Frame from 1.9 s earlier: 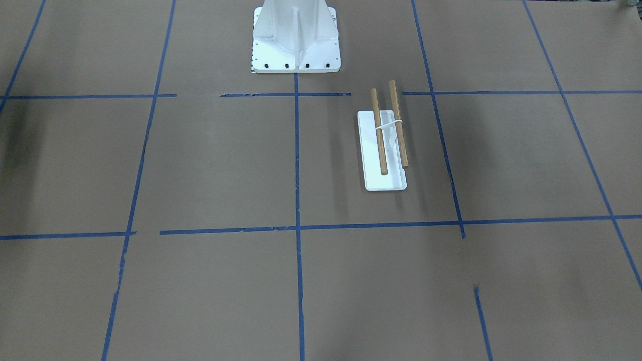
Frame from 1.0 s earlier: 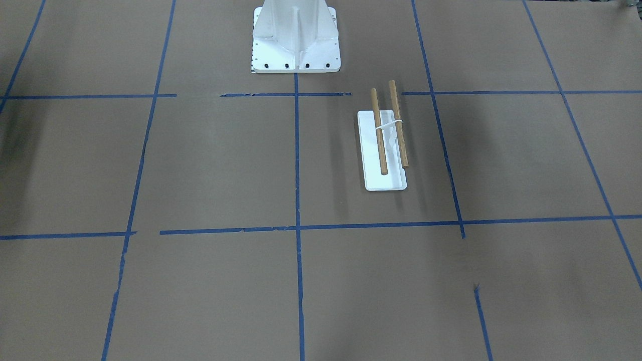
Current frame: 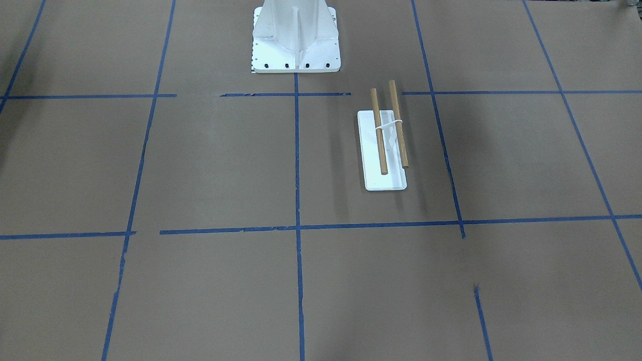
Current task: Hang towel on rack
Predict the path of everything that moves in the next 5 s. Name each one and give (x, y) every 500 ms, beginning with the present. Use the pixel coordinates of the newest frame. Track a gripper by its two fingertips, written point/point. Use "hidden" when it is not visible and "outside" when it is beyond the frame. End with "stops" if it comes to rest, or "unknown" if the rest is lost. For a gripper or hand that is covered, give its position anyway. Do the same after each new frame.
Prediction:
purple towel: hidden hidden hidden hidden hidden (11, 189) (100, 194) (187, 193) (258, 172) (301, 150) (305, 142)
robot's left gripper: outside outside outside outside outside outside outside (572, 209)/(539, 202) (471, 192)/(442, 192) (385, 153)/(357, 158) (342, 141)/(313, 147)
robot's right gripper: outside outside outside outside outside outside (96, 161)/(95, 161) (218, 148)/(217, 148) (292, 122)/(291, 122) (304, 104)/(303, 104) (308, 94)/(307, 94)

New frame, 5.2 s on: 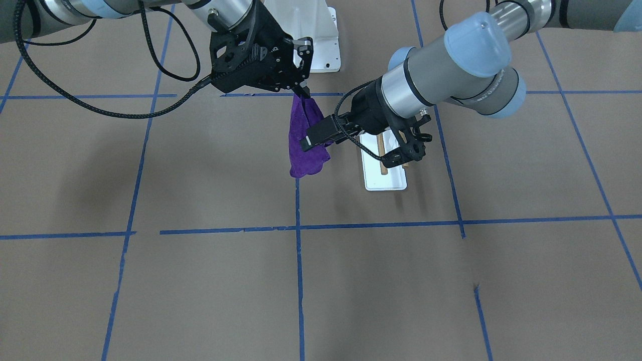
purple towel: (307, 138) (303, 135) (300, 132) (300, 136) (306, 148) (329, 137) (361, 115) (373, 120) (384, 127) stops
robot's left gripper: (335, 140)/(304, 146) (325, 141)/(297, 146) (321, 147)/(296, 150) (305, 148)/(301, 148) (302, 145)/(302, 145) (316, 110)/(315, 110) (361, 91)/(360, 91) (391, 101)/(391, 101) (402, 117)/(402, 117) (418, 131)/(407, 127) (466, 151)/(447, 144)
robot's right gripper: (308, 93)/(307, 93) (303, 89)/(302, 89) (300, 85)/(299, 86) (300, 86)/(299, 86) (295, 87)/(292, 88) (280, 83)/(247, 99) (264, 91)/(226, 107) (257, 97)/(219, 112) (255, 98)/(217, 113) (247, 104)/(210, 117) (198, 131)/(161, 140)

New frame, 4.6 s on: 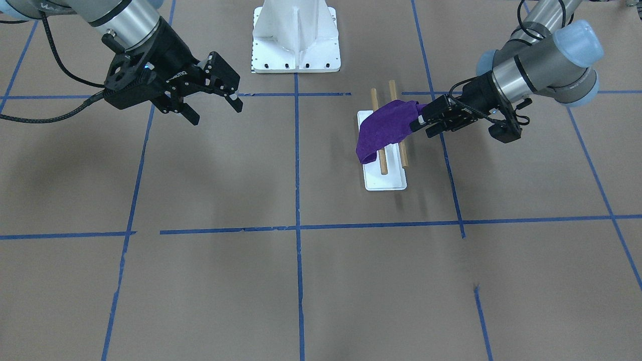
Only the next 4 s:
robot's left gripper: (426, 134)/(411, 129) (482, 156)/(462, 148) (586, 180)/(555, 169) outside/(625, 167) outside/(629, 165) outside/(624, 168) outside/(621, 170) outside/(617, 173) outside/(614, 173)
robot's right gripper: (240, 108)/(203, 120) (177, 139)/(140, 146) (63, 162)/(25, 166) outside outside outside outside outside outside

